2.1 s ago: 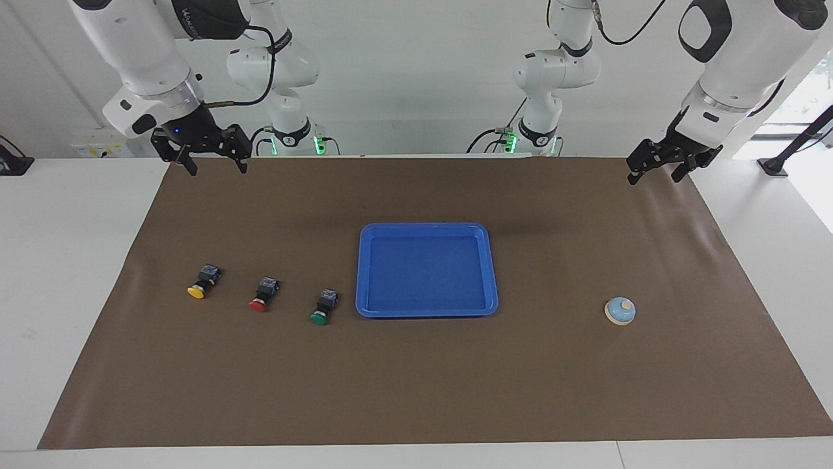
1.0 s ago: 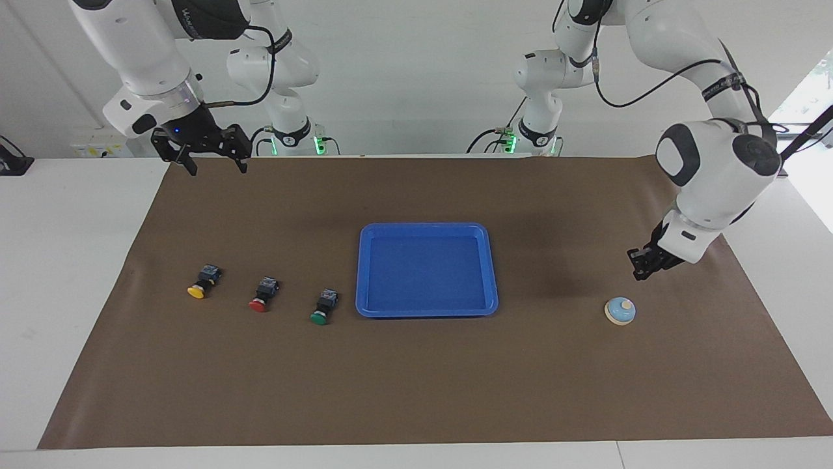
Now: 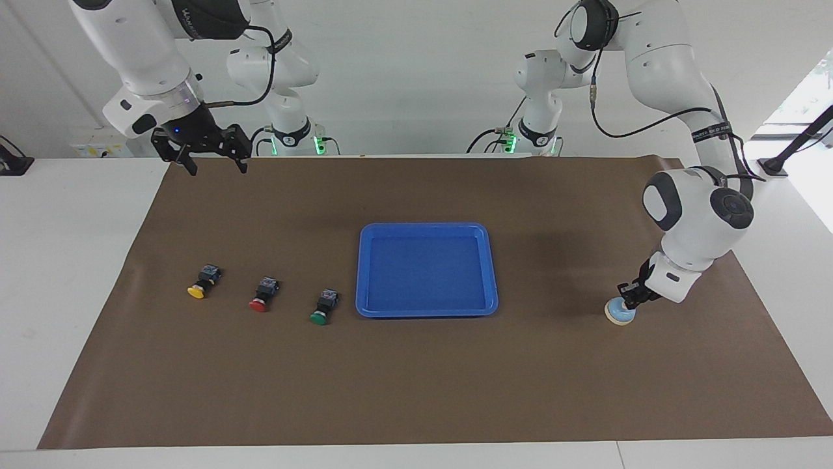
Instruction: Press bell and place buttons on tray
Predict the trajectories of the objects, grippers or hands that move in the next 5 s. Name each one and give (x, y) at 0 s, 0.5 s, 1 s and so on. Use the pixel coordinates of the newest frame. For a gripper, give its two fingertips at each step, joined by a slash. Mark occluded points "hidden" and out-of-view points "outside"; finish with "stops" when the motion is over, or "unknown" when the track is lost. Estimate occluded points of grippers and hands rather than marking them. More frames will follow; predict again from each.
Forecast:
green push button: (324, 307) (324, 307) (324, 307) (324, 307) (324, 307) (324, 307) (324, 307) (324, 307) (324, 307) (325, 306) (343, 291)
robot's left gripper: (632, 305)/(633, 305) (628, 305)/(628, 305) (630, 296)/(630, 296) (654, 220)/(655, 220) (644, 179)/(665, 177) (634, 181)/(673, 176) stops
robot's right gripper: (196, 171)/(243, 169) (196, 171)/(243, 169) (196, 171)/(243, 169) (196, 171)/(243, 169) (198, 171)/(244, 169) (211, 176)/(257, 174) (274, 231)/(315, 233) (307, 289)/(344, 295) (310, 304)/(344, 313) (319, 307)/(334, 311) (331, 288)/(347, 292)

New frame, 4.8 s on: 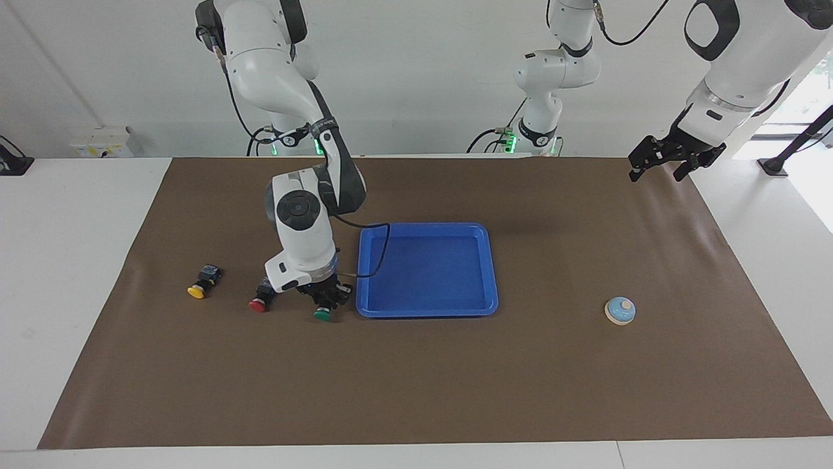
green push button: (325, 304) (378, 268) (381, 266) stops
red push button: (264, 294) (264, 294) (264, 294) (264, 294) (264, 294) (263, 294) (261, 293) (267, 288) (323, 264) (408, 254) (424, 258)
robot's right gripper: (319, 300)/(335, 305) (371, 265)/(387, 268) (379, 264)/(395, 266) (366, 254)/(398, 263) (287, 256)/(321, 270) (249, 277)/(280, 291) (249, 287)/(276, 297) (257, 287)/(271, 292) (313, 262)/(329, 265) (414, 244)/(430, 246) (416, 258)/(430, 261)

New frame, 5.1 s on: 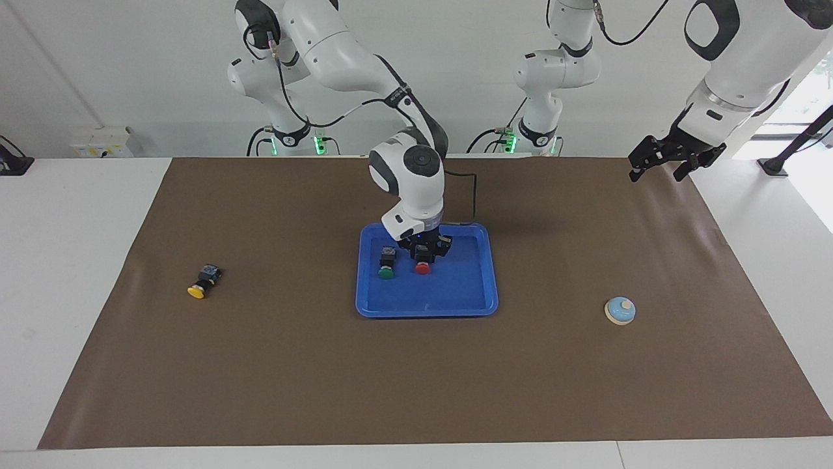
yellow push button: (204, 281) (204, 281) (204, 281) (204, 281) (204, 281) (204, 281) (266, 263) (331, 244) (396, 225) (437, 238) (451, 247)
robot's right gripper: (414, 257)/(432, 260) (366, 242)/(400, 256) (229, 257)/(266, 269) (182, 270)/(215, 280) (194, 274)/(226, 283) (196, 276)/(220, 283) (209, 278)/(223, 281) (269, 258)/(286, 260) (390, 220)/(406, 222) (450, 233)/(465, 234) (445, 248)/(459, 249)

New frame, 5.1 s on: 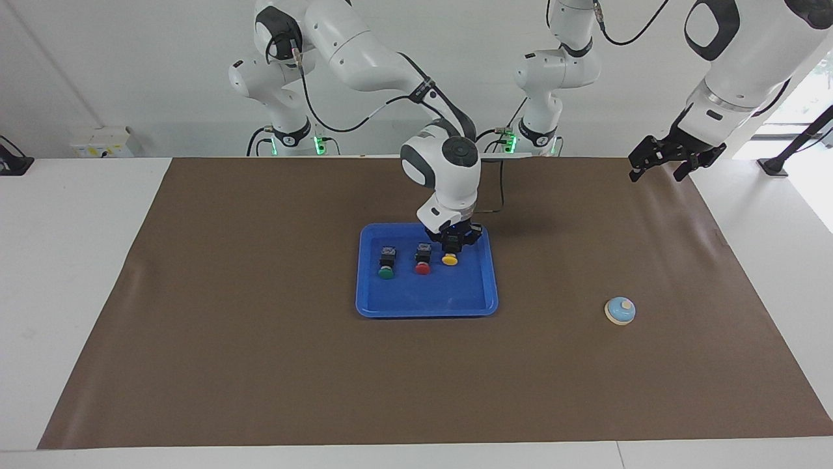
robot's left gripper: (636, 178)/(677, 176) (636, 178)/(677, 176) (636, 178)/(677, 176) (645, 197)/(668, 196) (648, 266)/(648, 266) (637, 296)/(637, 296) (635, 300)/(635, 300) (630, 306)/(630, 306) (635, 299)/(635, 299) (658, 223)/(670, 221) (643, 182)/(683, 177)
robot's right gripper: (444, 249)/(459, 250) (442, 249)/(459, 251) (402, 250)/(437, 260) (303, 223)/(344, 229) (214, 192)/(260, 192) (195, 171)/(241, 171) stops

